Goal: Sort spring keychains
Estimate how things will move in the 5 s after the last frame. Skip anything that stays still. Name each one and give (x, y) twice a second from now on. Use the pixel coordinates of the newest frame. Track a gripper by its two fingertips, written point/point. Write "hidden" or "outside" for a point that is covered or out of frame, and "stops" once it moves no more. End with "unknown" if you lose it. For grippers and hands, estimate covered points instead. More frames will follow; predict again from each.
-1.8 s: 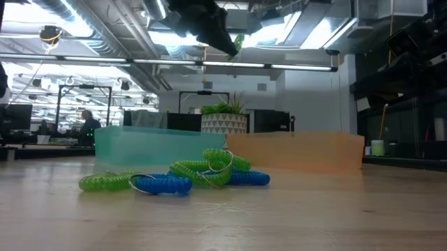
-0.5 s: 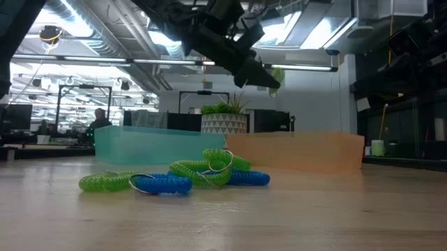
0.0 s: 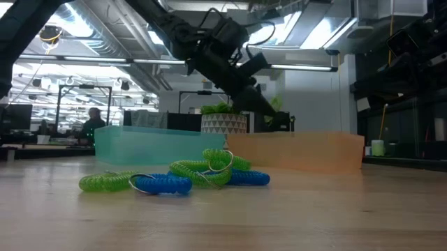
robot's left gripper: (275, 115)/(275, 115) (272, 117)/(272, 118) (272, 116)/(273, 119) (280, 113)/(282, 116) (289, 80)/(287, 80) (264, 35)/(258, 33) (205, 11)/outside (144, 1)/outside (98, 7)/outside (82, 54)/(44, 37) (103, 110)/(73, 104)

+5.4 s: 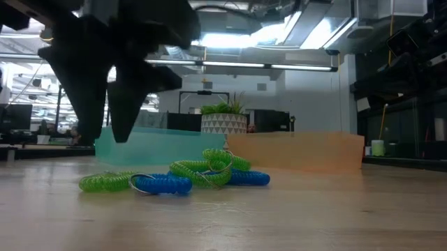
green spring keychain: (110, 181) (110, 181) (108, 180) (108, 179) (106, 175) (101, 156) (123, 126) (168, 81) (212, 36) (235, 25) (251, 41)
robot's left gripper: (119, 142)/(94, 137) (136, 164)/(116, 162) (134, 183)/(115, 185) (134, 183)/(123, 185) (119, 179)/(115, 180) (102, 161)/(98, 161) (134, 115)/(131, 115) (179, 60)/(177, 60) (213, 29)/(212, 28) (237, 24)/(237, 24) (255, 34)/(256, 33)

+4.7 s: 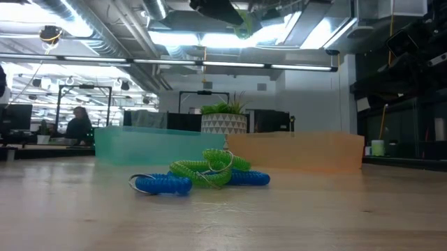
green spring keychain: (242, 24) (256, 52) (270, 80) (277, 102) (275, 109) hidden hidden hidden hidden hidden hidden
robot's left gripper: (241, 25)/(241, 25) (264, 46)/(265, 46) (275, 79)/(276, 79) (275, 104)/(276, 104) (272, 107)/(274, 109) (278, 100)/(281, 104) (279, 79)/(280, 81) (244, 45)/(238, 44) (178, 32)/(164, 27) (151, 62)/(135, 58) (194, 91)/(186, 89)

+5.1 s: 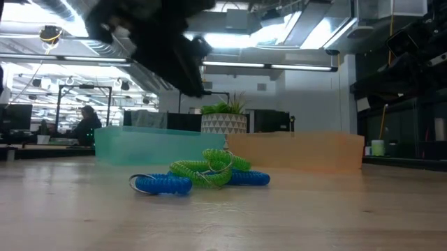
blue spring keychain: hidden hidden hidden hidden hidden hidden hidden (225, 155) (231, 88) (222, 43) (205, 45)
robot's left gripper: (199, 98)/(192, 97) (195, 149)/(186, 152) (210, 149)/(199, 154) (215, 146)/(203, 152) (218, 168)/(207, 174) (226, 170)/(214, 176) (212, 176)/(204, 179) (215, 157)/(213, 158) (226, 87)/(225, 88) (222, 34)/(221, 34) (205, 43)/(205, 43)

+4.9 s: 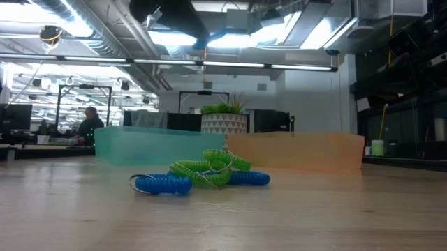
blue spring keychain: (210, 40) (188, 64) (167, 99) (161, 112) (160, 115) hidden hidden hidden hidden hidden hidden
robot's left gripper: (209, 39)/(209, 40) (189, 66)/(189, 67) (170, 102)/(170, 103) (162, 114)/(162, 115) (162, 115)/(162, 115) (160, 113)/(162, 114) (162, 114)/(165, 116) (173, 105)/(173, 102) (174, 53)/(167, 42) (113, 54)/(88, 39) (131, 125)/(109, 124)

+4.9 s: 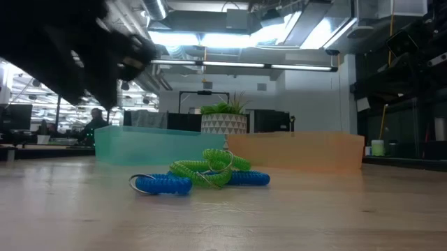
blue spring keychain: (162, 184) (162, 184) (162, 184) (160, 185) (151, 182) (135, 180) (126, 132) (134, 50) (133, 37) (132, 46) (132, 53)
robot's left gripper: (116, 109)/(89, 104) (146, 155)/(120, 159) (163, 167)/(137, 171) (162, 192)/(135, 194) (154, 185)/(144, 187) (133, 182)/(131, 182) (124, 136)/(122, 136) (137, 38)/(136, 37) (138, 25)/(137, 25) (138, 43)/(138, 43) (145, 52)/(145, 52)

